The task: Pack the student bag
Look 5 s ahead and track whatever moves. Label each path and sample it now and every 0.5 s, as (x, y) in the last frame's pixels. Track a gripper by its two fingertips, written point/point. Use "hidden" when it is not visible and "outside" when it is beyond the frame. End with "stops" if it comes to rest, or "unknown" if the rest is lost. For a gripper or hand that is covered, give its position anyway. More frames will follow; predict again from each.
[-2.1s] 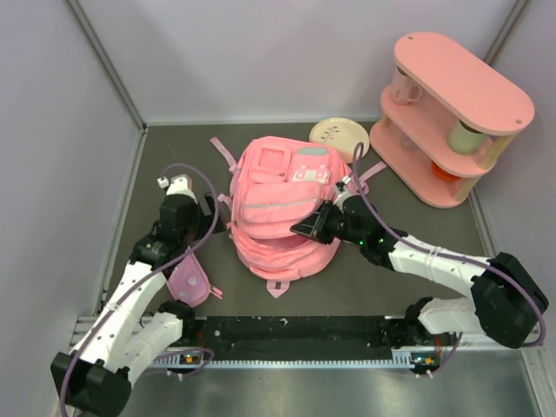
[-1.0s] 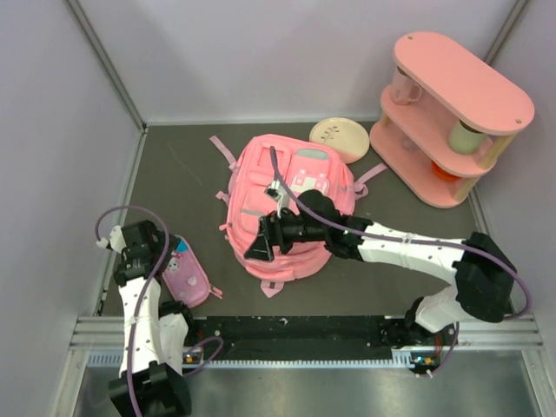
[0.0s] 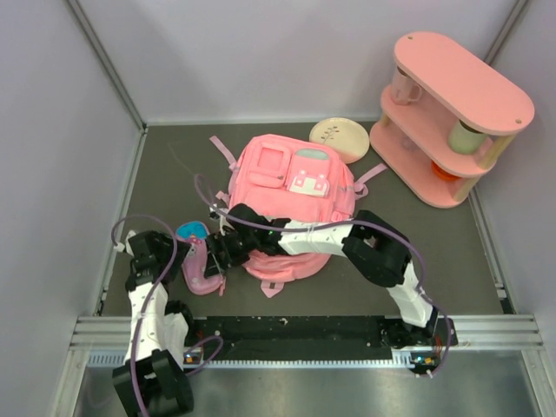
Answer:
pink and blue pencil case: (199, 258) (201, 256) (202, 255) (204, 253) (204, 253) (205, 250) (216, 241) (287, 209) (348, 194) (378, 195) (381, 195)
robot's left gripper: (181, 264)/(189, 246) (182, 262)/(190, 247) (186, 258)/(193, 245) (188, 254)/(195, 242) (188, 253)/(194, 243) (186, 255)/(196, 240) (169, 239)/(186, 220) (172, 226)/(194, 211) (235, 221)/(261, 227) (265, 214)/(286, 234) (286, 221)/(301, 243)
robot's right gripper: (206, 276)/(222, 268) (201, 268)/(221, 262) (208, 266)/(217, 264) (205, 268)/(218, 265) (214, 266)/(216, 266) (218, 264)/(220, 263) (219, 259)/(220, 258) (279, 239)/(281, 238) (359, 211)/(362, 211) (377, 215)/(379, 215) (379, 215)/(382, 216)

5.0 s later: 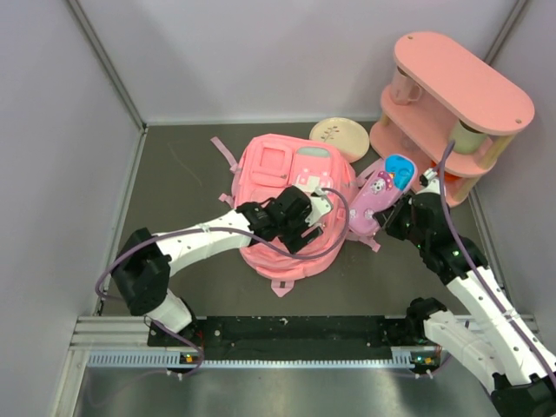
pink backpack: (293, 206) (291, 202) (290, 198) (290, 197) stops
pink and blue pencil case: (381, 195) (380, 200) (374, 203) (349, 224) (318, 237) (295, 209) hidden hidden hidden hidden hidden
robot's left gripper: (287, 221)/(301, 243) (296, 236)/(296, 237) (296, 226)/(296, 226) (299, 191)/(299, 191) (297, 184)/(297, 184) (297, 182)/(297, 182) (294, 180)/(294, 180) (276, 176)/(291, 186) (221, 175)/(250, 179) (232, 186)/(252, 180) (246, 186)/(253, 184)
robot's right gripper: (379, 215)/(381, 216) (378, 219)/(380, 220) (376, 221)/(378, 222) (355, 239)/(357, 240) (327, 256)/(329, 257) (299, 220)/(300, 221) (295, 196)/(296, 198) (295, 195)/(310, 210) (325, 216)/(341, 227) (304, 216)/(324, 228) (300, 212)/(318, 224)

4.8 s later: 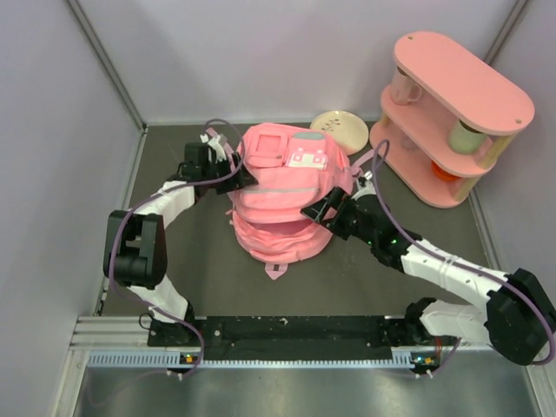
pink backpack: (288, 192) (288, 195) (284, 203) (281, 211) (282, 215) (282, 218) stops
robot's left gripper: (241, 187)/(257, 182) (251, 192)/(251, 192) (252, 218)/(252, 218) (250, 222)/(251, 222) (249, 225)/(250, 225) stops
robot's right gripper: (303, 210)/(321, 222) (312, 222)/(313, 222) (331, 206)/(345, 211) (280, 248)/(291, 247) (238, 271)/(250, 272) (234, 267)/(246, 271) (238, 264)/(248, 268) (236, 262)/(247, 267) (233, 266)/(239, 268) (234, 262)/(238, 264) (243, 264)/(243, 264)

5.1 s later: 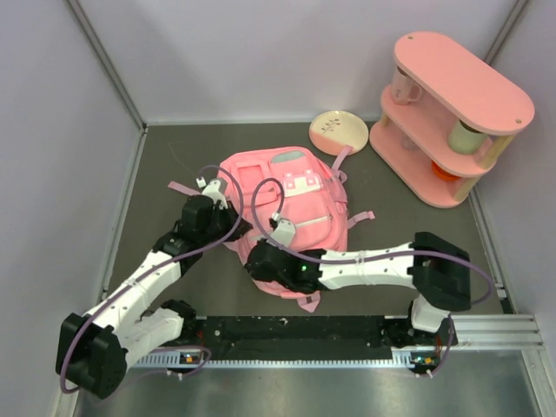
pink backpack: (284, 221) (285, 221) (284, 222) (281, 226) (273, 203) (272, 194) stops
robot's left gripper: (247, 226)/(248, 226) (248, 227)/(249, 227) (241, 223)/(242, 223) (240, 230)/(241, 230) (253, 244)/(264, 242) (244, 240)/(264, 235) (249, 233)/(269, 227) (250, 230)/(269, 224) stops
robot's right gripper: (249, 265)/(249, 265) (264, 265)/(264, 265) (282, 282)/(283, 282) (254, 267)/(261, 268) (302, 236)/(311, 239) (284, 240)/(300, 241) (285, 246)/(295, 247) (283, 244)/(290, 244) (289, 243)/(289, 243) stops

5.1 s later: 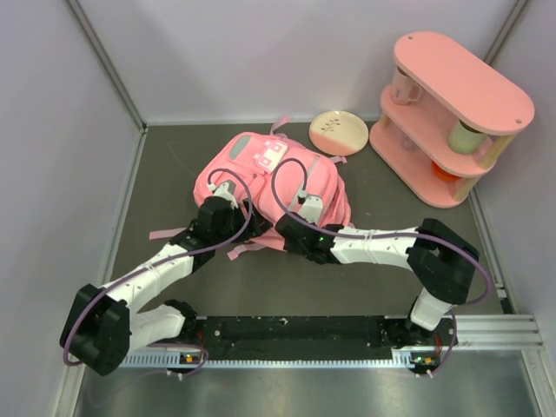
pink backpack: (273, 192) (274, 192) (274, 192) (267, 194) (264, 196) (263, 196) (264, 197) (258, 208) stops
robot's left gripper: (254, 229)/(271, 224) (252, 227)/(269, 221) (259, 217)/(259, 217) (247, 217)/(247, 217) (224, 232)/(241, 222) (251, 255)/(267, 244) (268, 237)/(271, 234) (245, 243)/(245, 243) (236, 245)/(236, 245) stops
robot's right gripper: (287, 239)/(291, 240) (293, 237)/(293, 237) (308, 237)/(308, 237) (322, 224)/(322, 224) (312, 233)/(312, 233) (311, 235)/(311, 235) (312, 238)/(312, 238) (326, 229)/(326, 229) (325, 218)/(325, 218) (315, 197)/(315, 197) (301, 175)/(301, 175)

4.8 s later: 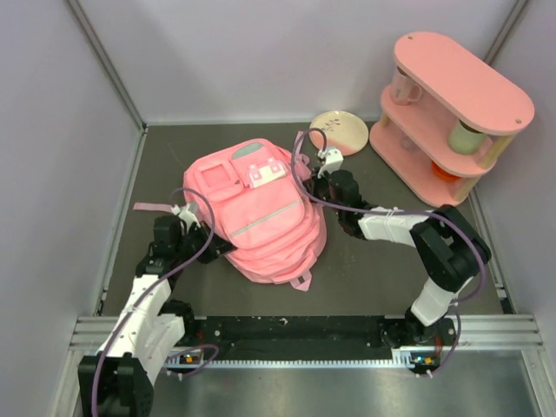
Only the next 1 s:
robot's left gripper: (234, 247)/(234, 247) (222, 252)/(240, 241) (194, 235)/(217, 223)
robot's right gripper: (305, 180)/(305, 180) (306, 171)/(324, 168) (339, 179)/(363, 181)

